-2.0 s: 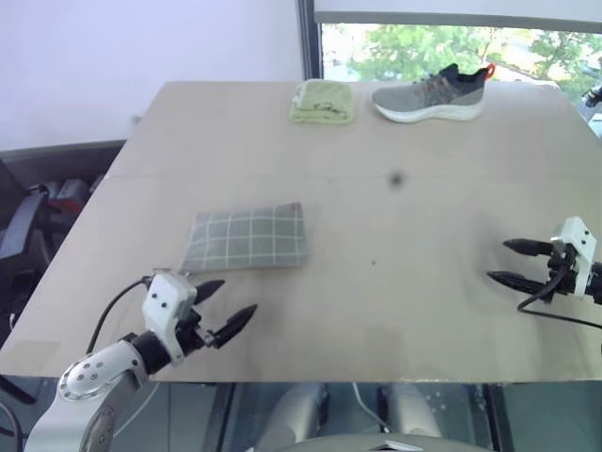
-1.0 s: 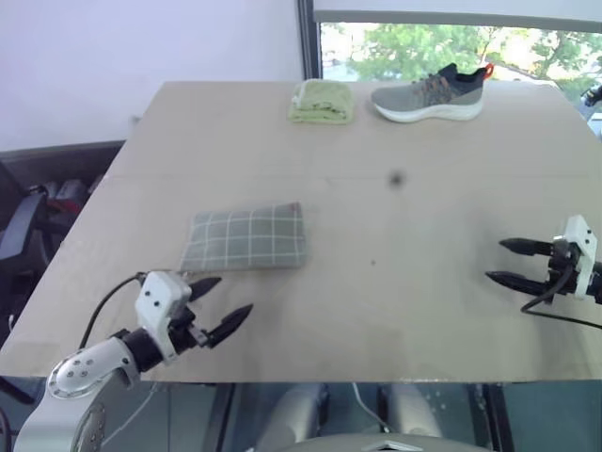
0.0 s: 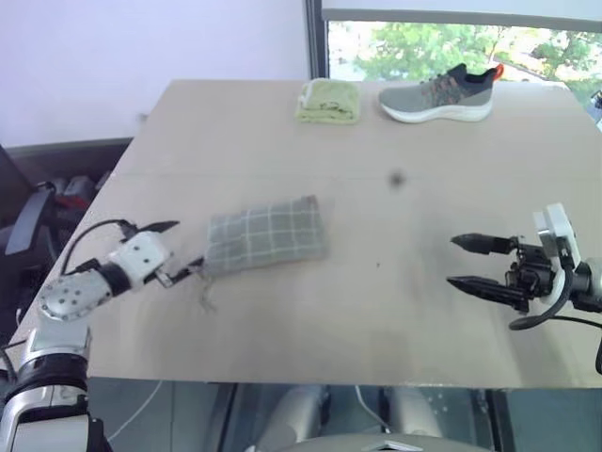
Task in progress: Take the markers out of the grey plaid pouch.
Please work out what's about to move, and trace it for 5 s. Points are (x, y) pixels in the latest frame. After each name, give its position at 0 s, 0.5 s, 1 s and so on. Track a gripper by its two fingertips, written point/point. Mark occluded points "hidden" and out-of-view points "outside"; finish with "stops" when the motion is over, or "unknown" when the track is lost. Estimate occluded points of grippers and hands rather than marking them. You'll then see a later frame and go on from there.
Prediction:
grey plaid pouch: (265, 236) (281, 234) (279, 229) (285, 225) (297, 215) (309, 206) (319, 203) (331, 212) (336, 214) stops
left gripper: (180, 222)/(206, 258) (257, 250)/(262, 298) (268, 253)/(269, 287) (260, 247)/(263, 278) (276, 237)/(278, 260) (290, 233)/(291, 245) (304, 235)/(303, 242) (311, 242)/(310, 249) (318, 236)/(318, 256) (317, 235)/(317, 256) (317, 238)/(314, 251)
right gripper: (451, 239)/(446, 279) (448, 242)/(441, 282) (448, 239)/(440, 279) (446, 238)/(438, 278) (431, 236)/(420, 274) (395, 235)/(380, 270) (364, 236)/(347, 270) (351, 240)/(341, 271) (344, 249)/(341, 261) (341, 250)/(340, 256) (340, 247)/(339, 252)

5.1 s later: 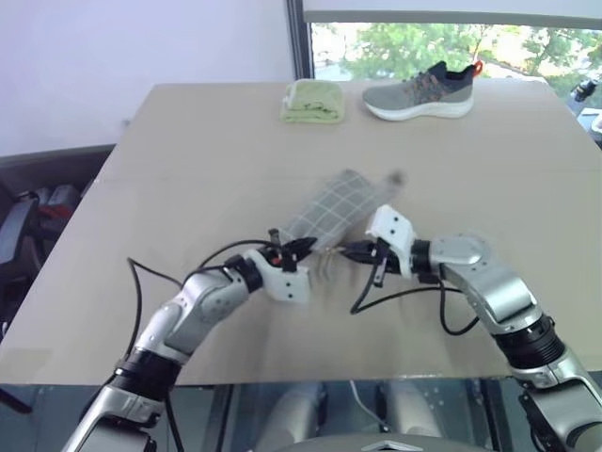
grey plaid pouch: (337, 211) (345, 203) (357, 195) (366, 198) (367, 195) (372, 203) (380, 211) (391, 229) (393, 232) (393, 213) (393, 192)
black marker with red cap: hidden hidden hidden hidden (346, 202) hidden hidden hidden hidden hidden (374, 235)
left gripper: (317, 238)/(313, 250) (320, 226)/(317, 237) (322, 214)/(321, 223) (326, 215)/(323, 224) (321, 214)/(321, 223) (328, 213)/(329, 223) (338, 215)/(339, 224) (349, 227)/(352, 235) (350, 236)/(352, 244) (345, 229)/(347, 237) (342, 221)/(341, 229)
right gripper: (340, 247)/(339, 251) (376, 209)/(375, 214) (412, 178)/(411, 182) (437, 180)/(436, 184) (426, 173)/(413, 185) (403, 185)/(388, 198) (379, 205)/(368, 213) (369, 221)/(358, 230) (369, 229)/(359, 239) (382, 228)/(375, 238) (396, 227)/(391, 237)

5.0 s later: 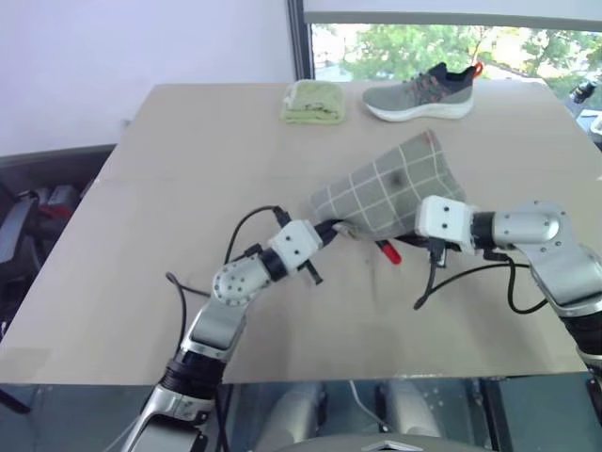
grey plaid pouch: (393, 191) (386, 196) (386, 209) (391, 209) (407, 217) (403, 220) (399, 224) (398, 224) (393, 227) (388, 241) (395, 252)
black marker with red cap: (374, 235) (373, 237) (367, 237) (369, 236) (378, 232) (377, 234) (373, 238) (373, 238) (372, 240) (370, 249) (379, 250)
green highlighter: hidden hidden (391, 234) (393, 231) (408, 218) (467, 232) (513, 260) (520, 258) hidden hidden hidden
left gripper: (341, 220)/(340, 229) (343, 227)/(343, 236) (349, 237)/(351, 247) (352, 238)/(355, 248) (357, 240)/(361, 248) (353, 240)/(357, 247) (348, 243)/(352, 250) (348, 243)/(352, 249) (350, 242)/(353, 249) (353, 240)/(357, 250) (354, 238)/(358, 246)
right gripper: (397, 227)/(392, 237) (392, 229)/(388, 236) (380, 232)/(376, 238) (380, 232)/(377, 239) (393, 220)/(394, 225) (455, 231)/(451, 239) (494, 237)/(481, 256) (418, 201)/(414, 215) (388, 224)/(380, 247) (374, 242)/(368, 264) (376, 242)/(369, 256)

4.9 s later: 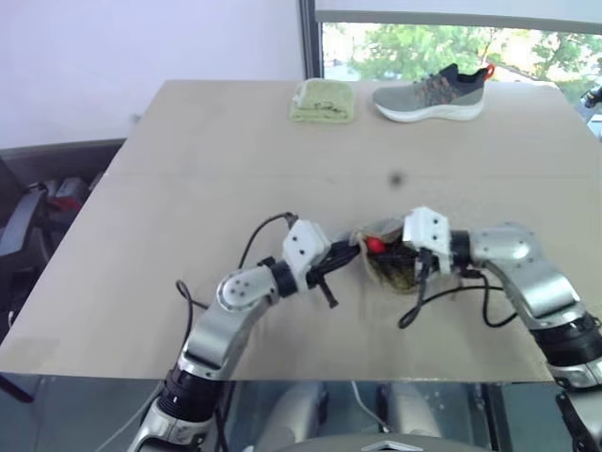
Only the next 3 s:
grey plaid pouch: (395, 252) (395, 250) (377, 222) (326, 193) (295, 197) (283, 210) (281, 211)
black marker with red cap: (374, 250) (397, 252) (416, 195) (464, 199) (453, 225) (442, 213) (442, 213)
left gripper: (357, 241)/(360, 250) (346, 226)/(350, 232) (320, 216)/(327, 219) (277, 194)/(283, 198) (253, 209)/(259, 220) (241, 260)/(251, 273) (233, 303)/(250, 312)
right gripper: (373, 245)/(367, 256) (386, 233)/(379, 256) (401, 174)/(396, 191) (455, 178)/(446, 191) (458, 204)/(444, 221) (477, 228)/(464, 245) (494, 280)/(483, 299)

